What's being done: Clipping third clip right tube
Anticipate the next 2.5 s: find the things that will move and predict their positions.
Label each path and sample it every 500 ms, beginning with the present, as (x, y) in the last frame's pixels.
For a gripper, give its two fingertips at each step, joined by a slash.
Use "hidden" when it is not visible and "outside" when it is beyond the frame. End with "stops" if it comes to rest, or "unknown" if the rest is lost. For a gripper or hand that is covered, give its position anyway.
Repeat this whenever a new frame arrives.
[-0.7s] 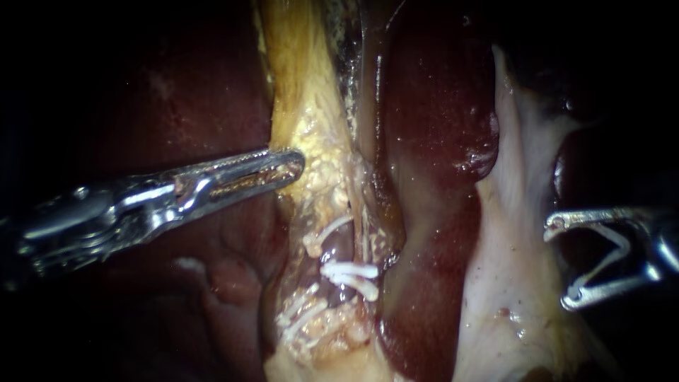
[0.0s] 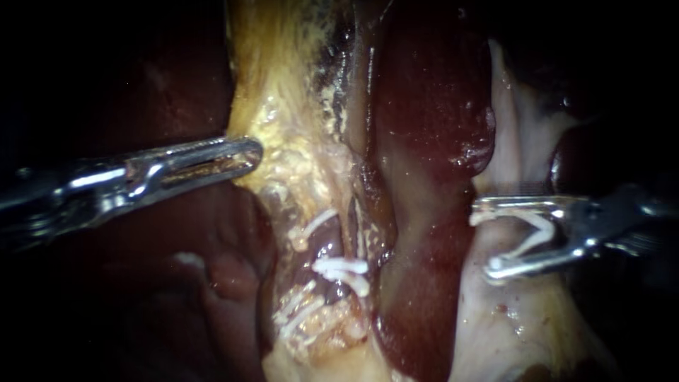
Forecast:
white surgical clip: (516, 237) (386, 247) (371, 233) (356, 233) (341, 233) (326, 233)
yellowish gallbladder: (286, 102) (272, 102) stops
left gripper: (263, 150)/(260, 159) (233, 147)/(230, 157) stops
right gripper: (473, 206)/(487, 272) (354, 226)/(350, 273) (344, 213)/(337, 256) (327, 215)/(323, 255) (310, 216)/(308, 254) (294, 218)/(294, 254)

